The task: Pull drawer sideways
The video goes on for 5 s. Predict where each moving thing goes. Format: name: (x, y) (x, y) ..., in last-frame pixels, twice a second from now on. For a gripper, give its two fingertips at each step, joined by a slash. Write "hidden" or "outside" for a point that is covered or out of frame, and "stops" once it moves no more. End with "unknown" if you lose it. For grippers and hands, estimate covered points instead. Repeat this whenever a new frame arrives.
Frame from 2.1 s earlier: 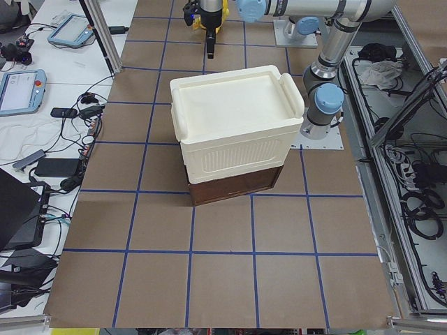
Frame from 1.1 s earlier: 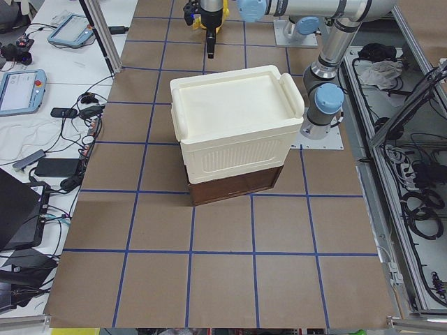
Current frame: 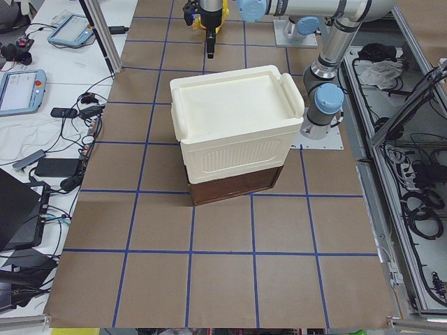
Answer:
black robot gripper: (210, 59)/(210, 53) (209, 70)/(209, 64) (208, 81)/(208, 74) (207, 93)/(206, 87) (205, 104)/(205, 98) (205, 109)/(204, 102) (204, 113)/(203, 107) (203, 115)/(203, 109) stops

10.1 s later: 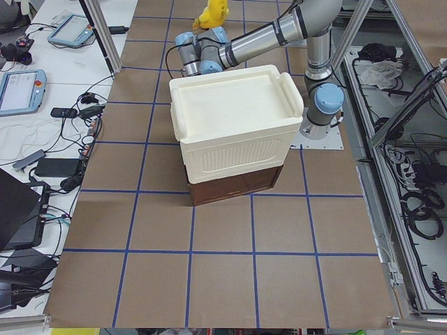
black robot gripper: (203, 110)/(202, 108) (203, 108)/(202, 106) (202, 106)/(202, 104) (202, 105)/(201, 103) (202, 105)/(201, 102) (202, 104)/(201, 102) (202, 102)/(201, 100) (201, 99)/(201, 97) (201, 97)/(200, 95) stops

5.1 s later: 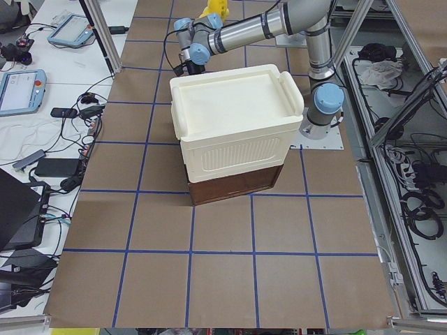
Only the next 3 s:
black robot gripper: (200, 94)/(200, 92) (200, 91)/(199, 87) (200, 87)/(199, 80) (201, 72)/(200, 66) (201, 59)/(201, 53) stops

